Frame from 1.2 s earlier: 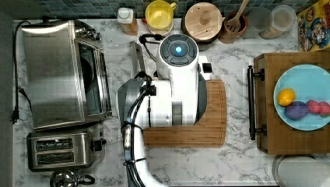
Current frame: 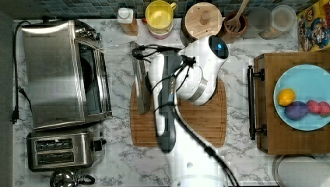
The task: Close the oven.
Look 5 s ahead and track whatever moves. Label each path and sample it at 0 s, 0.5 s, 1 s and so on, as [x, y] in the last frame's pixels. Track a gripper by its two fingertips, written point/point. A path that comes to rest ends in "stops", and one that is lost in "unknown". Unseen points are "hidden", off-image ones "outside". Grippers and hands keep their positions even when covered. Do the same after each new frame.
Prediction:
toaster oven glass door: [125, 79] [125, 79] [125, 79] [125, 79] [125, 79] [125, 79] [124, 79] [121, 78] [118, 78] [106, 78] [93, 80]
gripper: [155, 82]/[151, 82] [156, 81]/[153, 81] [155, 78]/[151, 78] [151, 73]/[148, 73] [150, 77]/[147, 78] [146, 79]/[143, 80] [146, 80]/[143, 80] [144, 79]/[140, 79] [133, 75]/[129, 76] [111, 74]/[107, 76] [88, 76]/[84, 78]

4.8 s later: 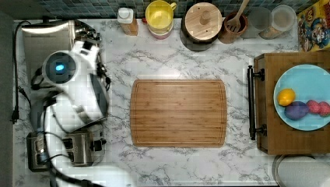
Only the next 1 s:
gripper: [94, 76]/[90, 78] [86, 76]/[83, 78] [87, 84]/[82, 85]

